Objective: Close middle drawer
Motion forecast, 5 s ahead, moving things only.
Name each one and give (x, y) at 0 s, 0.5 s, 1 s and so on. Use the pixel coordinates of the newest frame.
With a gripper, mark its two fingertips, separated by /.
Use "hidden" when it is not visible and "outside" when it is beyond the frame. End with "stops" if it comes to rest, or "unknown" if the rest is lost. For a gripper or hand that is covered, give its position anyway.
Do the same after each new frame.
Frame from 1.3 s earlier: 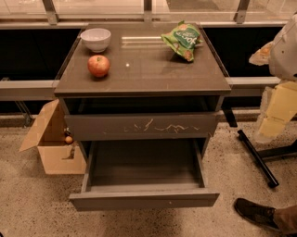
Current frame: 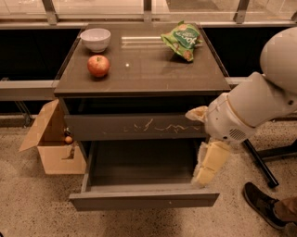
gray drawer: (144, 174) (144, 174) (144, 174) (144, 174) (144, 174) (144, 174) (144, 174) (144, 174) (144, 171) (144, 166) (144, 157)
robot gripper: (187, 115)/(196, 185) (181, 124)/(193, 192) (174, 148)/(190, 211) (175, 181)/(184, 218) (176, 198)/(181, 220) (176, 208)/(180, 221) (177, 217)/(180, 221) (176, 213)/(180, 217) (177, 210)/(180, 214) (178, 195)/(183, 223) (180, 180)/(188, 221)

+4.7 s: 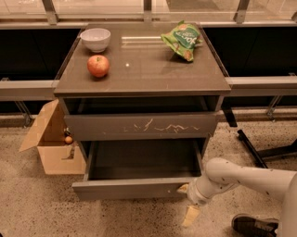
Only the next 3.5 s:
gray drawer: (144, 164) (144, 154) (144, 147) (144, 147) (144, 147) (144, 142) (144, 138) (144, 137)
robot gripper: (178, 190)/(184, 225) (180, 179)/(187, 216) (179, 178)/(182, 201) (180, 178)/(182, 187) (181, 168)/(183, 187) (184, 159)/(190, 194) (188, 154)/(197, 195) (189, 155)/(201, 196)

